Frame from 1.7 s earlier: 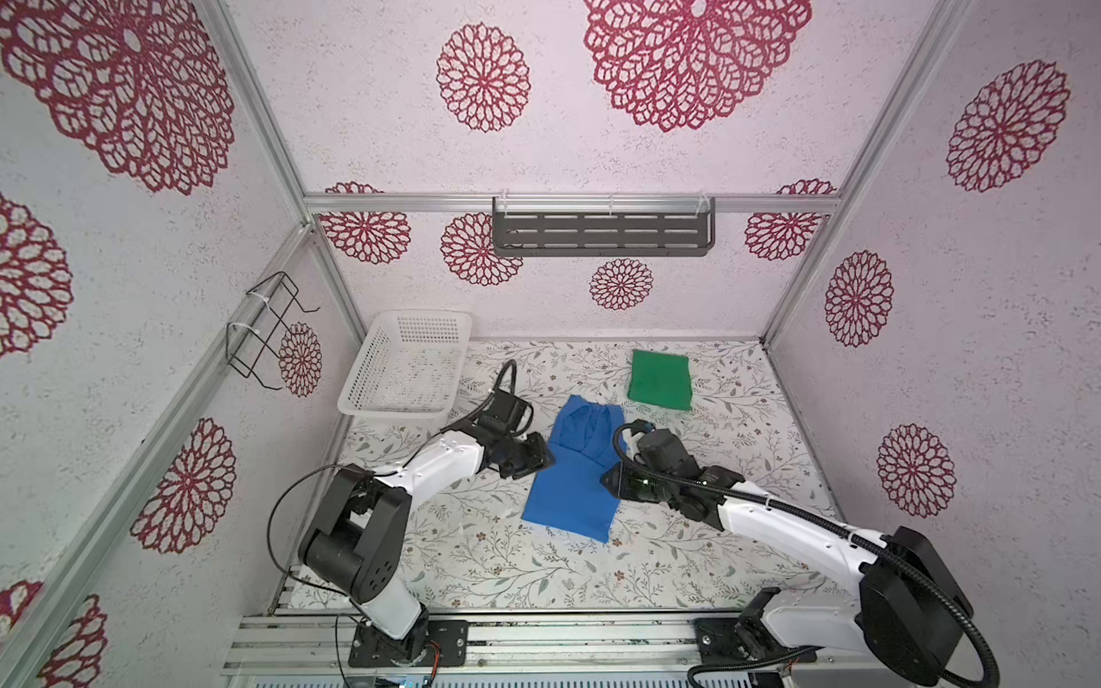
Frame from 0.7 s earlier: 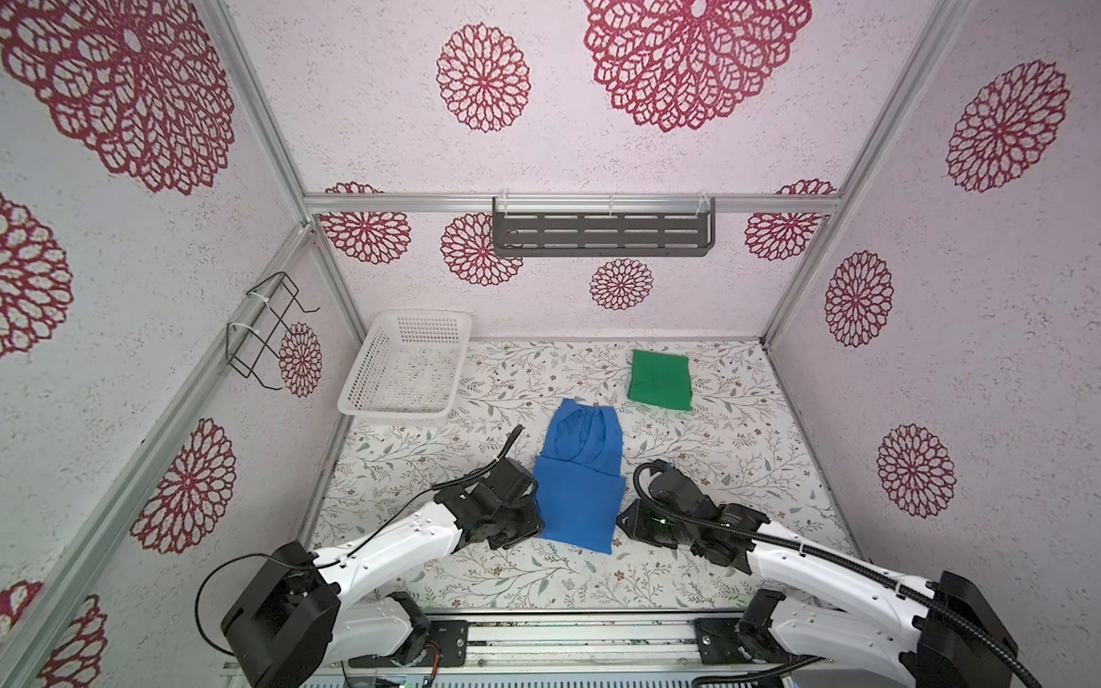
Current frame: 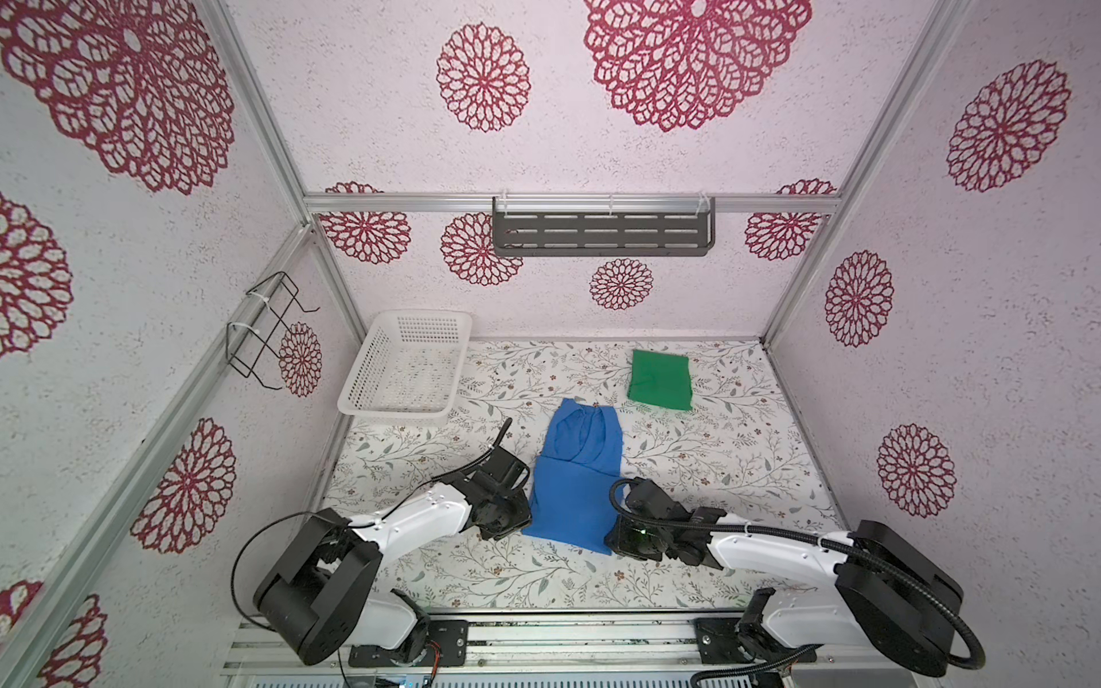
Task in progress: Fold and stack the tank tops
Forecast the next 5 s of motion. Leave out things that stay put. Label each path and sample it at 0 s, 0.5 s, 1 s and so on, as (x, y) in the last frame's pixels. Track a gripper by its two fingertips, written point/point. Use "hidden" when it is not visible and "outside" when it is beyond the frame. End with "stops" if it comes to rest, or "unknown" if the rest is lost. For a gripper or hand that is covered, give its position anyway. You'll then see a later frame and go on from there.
blue tank top: (578, 475) (578, 475) (578, 475) (578, 475) (578, 480) (577, 487) (574, 474) (569, 463) (568, 455) stops
robot's left gripper: (516, 527)/(532, 519) (506, 543)/(526, 532) (526, 537)/(538, 528) (528, 534)/(534, 530) (531, 535)/(532, 534) (533, 539)/(534, 538) (520, 492)/(521, 491) (523, 443)/(524, 442) (537, 417)/(538, 417) (513, 410)/(529, 401) (532, 455)/(547, 448)
robot's right gripper: (605, 541)/(613, 543) (616, 546)/(628, 552) (604, 552)/(615, 558) (597, 550)/(606, 555) (607, 553)/(608, 553) (618, 557)/(620, 557) (621, 503)/(622, 503) (618, 463)/(620, 463) (622, 443)/(623, 443) (617, 415)/(632, 418) (589, 479)/(597, 481)

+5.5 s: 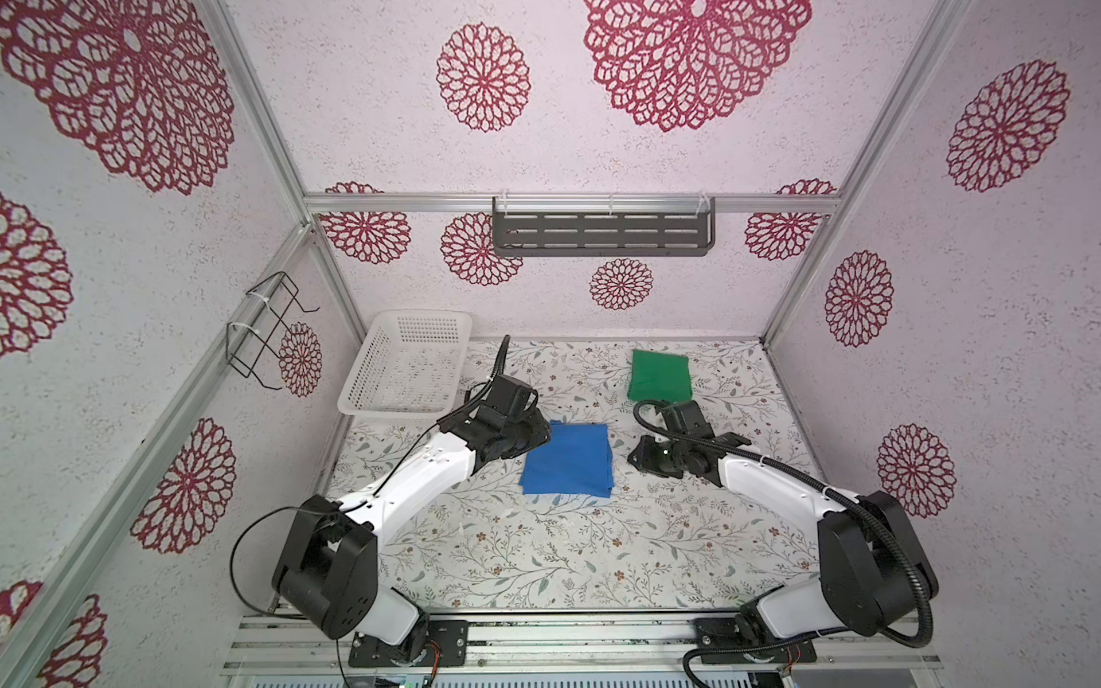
robot's left gripper: (533, 436)/(550, 427) (531, 452)/(548, 444) (543, 444)/(560, 437) (539, 459)/(571, 447) (516, 451)/(552, 435) (522, 468)/(553, 450) (541, 464)/(564, 448) (556, 457)/(570, 448) (545, 461)/(566, 449) (527, 469)/(551, 457) (554, 460)/(568, 453)
robot's right gripper: (628, 459)/(637, 461) (605, 437)/(611, 439) (600, 415)/(606, 417) (596, 408)/(608, 412) (616, 398)/(643, 409) (608, 440)/(635, 449) (596, 442)/(621, 448) (589, 441)/(608, 446) (597, 448)/(600, 448) stops

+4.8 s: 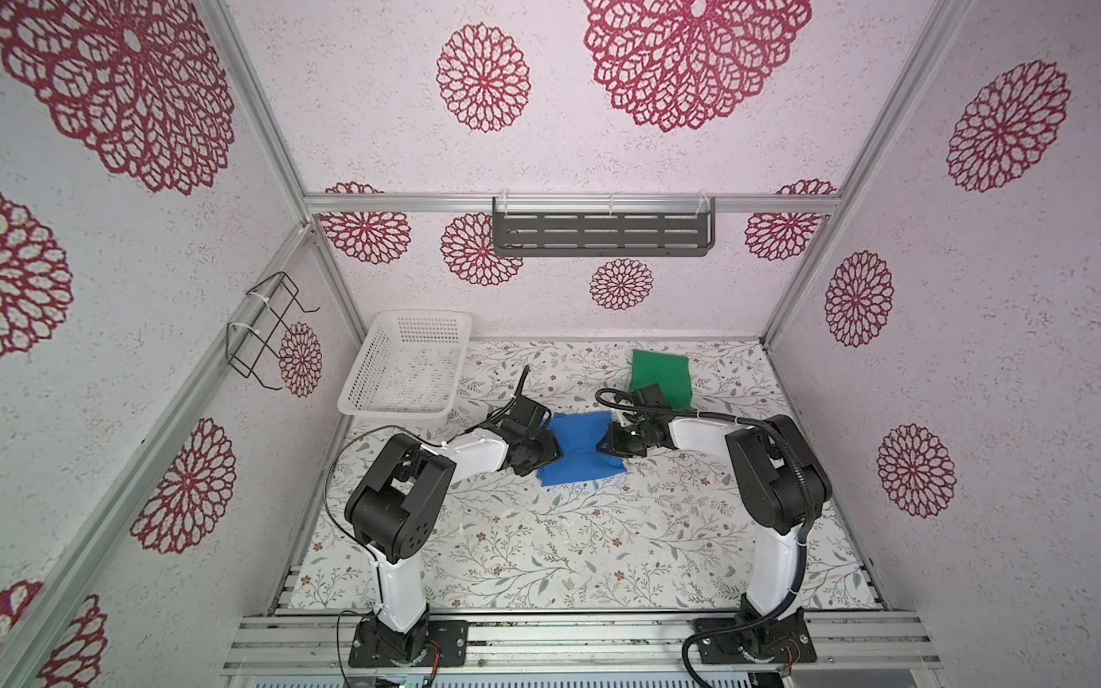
blue tank top: (583, 447) (589, 441) (617, 407) (650, 369) (663, 369) (661, 378) stops
robot's left gripper: (540, 464)/(562, 453) (567, 452)/(570, 451) (599, 389)/(602, 389) (632, 370)/(634, 369) (643, 370)/(645, 370) (608, 379)/(637, 373) (510, 319)/(557, 317) (390, 438)/(439, 429) (375, 444)/(419, 430) (365, 432)/(407, 417) (379, 431)/(420, 419)
robot's right gripper: (599, 447)/(602, 448) (601, 445)/(604, 446) (628, 393)/(631, 393) (667, 361)/(670, 362) (683, 366)/(686, 367) (678, 370)/(696, 376) (694, 352)/(732, 358) (710, 451)/(755, 459) (711, 456)/(757, 464) (712, 443)/(757, 449) (711, 440)/(757, 447)

